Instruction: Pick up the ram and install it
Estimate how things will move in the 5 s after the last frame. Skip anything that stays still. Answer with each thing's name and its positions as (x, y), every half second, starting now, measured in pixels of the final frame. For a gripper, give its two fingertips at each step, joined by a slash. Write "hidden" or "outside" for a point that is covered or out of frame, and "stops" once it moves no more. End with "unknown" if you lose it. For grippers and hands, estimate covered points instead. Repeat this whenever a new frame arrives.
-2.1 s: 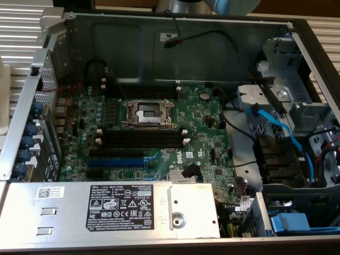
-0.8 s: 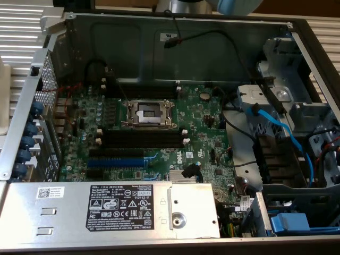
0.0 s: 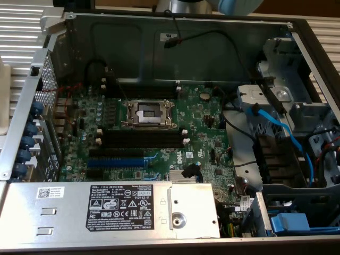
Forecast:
green RAM stick: hidden hidden hidden hidden hidden (0, 22) (0, 21) (0, 22) (7, 23) (18, 24) (36, 25)
gripper: outside outside outside outside outside outside outside outside outside (12, 25)/(12, 26) (31, 26)/(31, 27)

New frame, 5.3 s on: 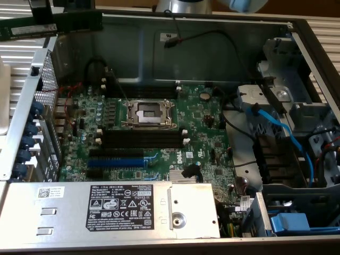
green RAM stick: (47, 25) (63, 25) (77, 24) (90, 24) (102, 24) (115, 25) (126, 28) (129, 28) (134, 29) (143, 33) (151, 39)
gripper: (45, 26)/(45, 27) (60, 26)/(60, 27) (76, 21)/(76, 22) (91, 17)/(91, 18) (103, 19)/(103, 20) (111, 23)/(112, 24) (123, 24)/(123, 25) (124, 24)/(125, 25) (130, 26)/(131, 27) (138, 30)/(139, 31) (146, 35)/(146, 36)

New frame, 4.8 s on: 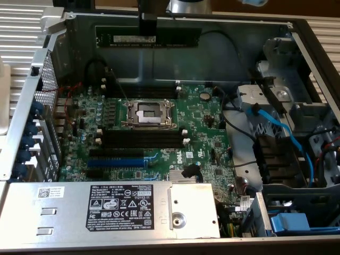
green RAM stick: (148, 37) (155, 42) (159, 46) (159, 47) (158, 47) (158, 48) (158, 49) (154, 54) (150, 58) (146, 63) (142, 66)
gripper: (143, 33)/(143, 34) (151, 39)/(151, 40) (155, 43)/(155, 44) (155, 43)/(155, 44) (155, 43)/(155, 44) (155, 43)/(155, 44) (154, 46)/(154, 47) (152, 51)/(152, 52) (152, 57)/(152, 58) (148, 62)/(148, 63) (139, 66)/(139, 67)

